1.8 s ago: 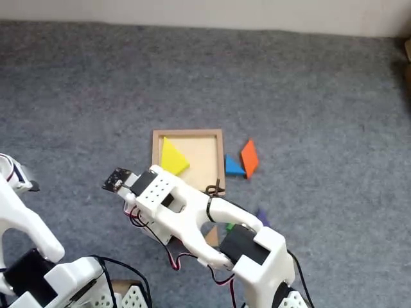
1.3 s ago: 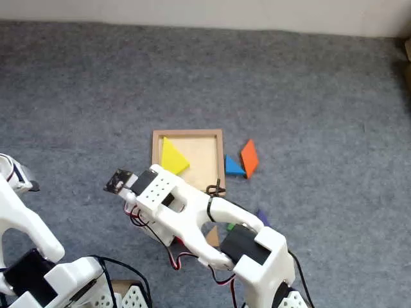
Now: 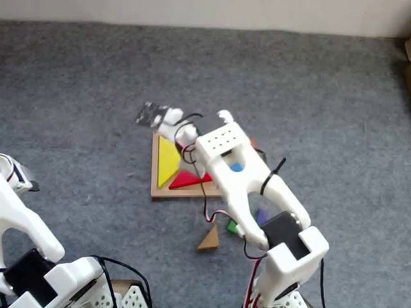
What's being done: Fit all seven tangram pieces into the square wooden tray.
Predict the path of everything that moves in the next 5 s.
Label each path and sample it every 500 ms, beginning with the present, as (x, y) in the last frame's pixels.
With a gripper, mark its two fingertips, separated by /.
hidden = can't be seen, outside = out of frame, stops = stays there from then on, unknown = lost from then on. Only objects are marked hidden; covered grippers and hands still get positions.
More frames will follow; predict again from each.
square wooden tray: (188, 163) (185, 169) (184, 173) (184, 173) (184, 173) (184, 173) (184, 173) (184, 172) (184, 170) (184, 167) (184, 164)
large red triangle: (192, 176) (184, 184) (178, 189) (178, 189) (178, 189) (178, 189) (178, 189) (178, 188) (180, 186) (181, 183) (181, 180)
orange parallelogram: (250, 158) (250, 158) (250, 158) (250, 159) (250, 159) (245, 154) (234, 141) (221, 135) (208, 140) (194, 145) (184, 144)
left gripper: (39, 189)/(33, 185) (39, 189)/(33, 185) (39, 188)/(34, 185) (46, 190)/(45, 187) (56, 194)/(63, 192) (63, 197)/(73, 195) (64, 199)/(74, 197) (64, 200)/(75, 198) stops
right gripper: (195, 177)/(207, 166) (200, 180)/(212, 171) (212, 175)/(224, 165) (227, 166)/(240, 158) (237, 166)/(251, 159) (237, 160)/(252, 154) (226, 147)/(239, 139) (215, 140)/(225, 132) (204, 145)/(213, 135) (193, 150)/(200, 138) (185, 153)/(192, 139)

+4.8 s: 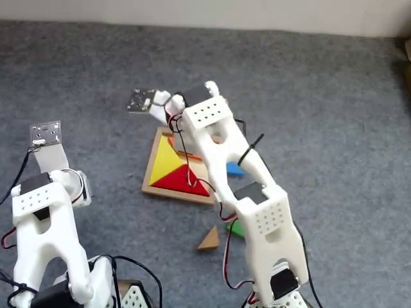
orange parallelogram: (186, 148) (182, 140) stops
small blue triangle: (232, 167) (232, 167) (232, 167) (232, 167) (232, 167) (231, 168) (231, 169) (230, 171) (233, 165) (229, 159) hidden
right gripper: (187, 153)/(192, 141) (183, 149)/(191, 134) (188, 132)/(199, 121) (220, 120)/(234, 114) (229, 140)/(246, 134) (224, 162)/(243, 156) (222, 168)/(241, 161) (222, 174)/(236, 166) (227, 170)/(238, 164) (222, 164)/(233, 157) (202, 166)/(214, 159)

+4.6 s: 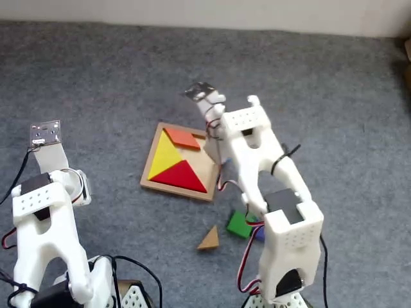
small blue triangle: (227, 157) hidden (203, 155) (200, 155) (197, 154) (193, 153) stops
green square: (241, 224) (241, 224) (241, 224) (241, 224) (241, 224) (241, 224) (241, 224) hidden hidden (241, 216) (221, 181)
right gripper: (220, 162)/(232, 156) (198, 167)/(209, 160) (204, 157)/(216, 150) (203, 155)/(215, 148) (201, 156)/(213, 148) (198, 156)/(211, 148) (218, 193)/(232, 185) (234, 233)/(249, 223) (234, 244)/(251, 230) (235, 227)/(252, 214) (215, 187)/(232, 177)

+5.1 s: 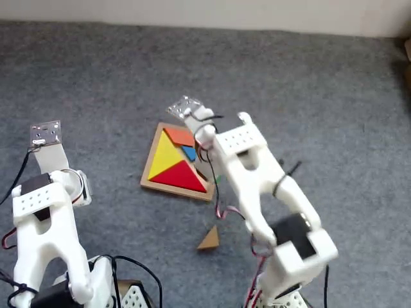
green square: (216, 173) (211, 171) (206, 169) (204, 168) (204, 167) (204, 167) (202, 166) (201, 164) stops
right gripper: (209, 178)/(227, 168) (203, 175)/(221, 165) (197, 171)/(216, 162) (195, 168)/(214, 159) (195, 166)/(214, 157) (194, 162)/(214, 152) (195, 161)/(214, 152) (199, 163)/(215, 155) (204, 168)/(218, 161) (214, 196)/(227, 188) (209, 247)/(222, 235)

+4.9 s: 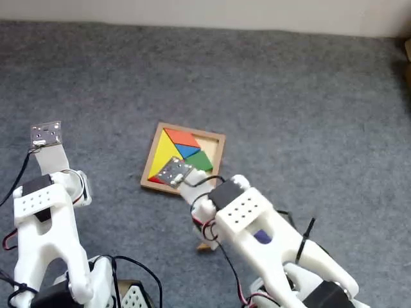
small brown triangle: (210, 240) hidden (211, 244) (217, 242) (225, 239) hidden hidden hidden hidden hidden (193, 160)
right gripper: (211, 246)/(223, 234) (203, 250)/(218, 237) (204, 252)/(217, 239) (211, 249)/(223, 238) (220, 244)/(230, 234) (221, 209)/(228, 197) (220, 188)/(221, 175) (219, 180)/(214, 168) (216, 179)/(211, 167) (210, 183)/(212, 171) (189, 164)/(201, 157)

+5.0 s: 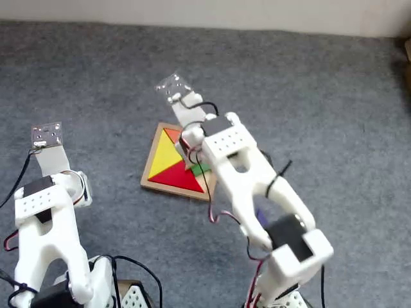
small brown triangle: (193, 160) (193, 160) (193, 161) (196, 171) hidden hidden hidden hidden hidden (206, 176) (206, 177)
right gripper: (189, 164)/(201, 157) (188, 159)/(200, 153) (184, 159)/(196, 152) (189, 169)/(201, 161) (195, 175)/(205, 166) (199, 176)/(207, 166) (201, 177)/(207, 165) (201, 176)/(205, 162) (202, 172)/(207, 157) (206, 169)/(214, 155) (210, 173)/(219, 162)

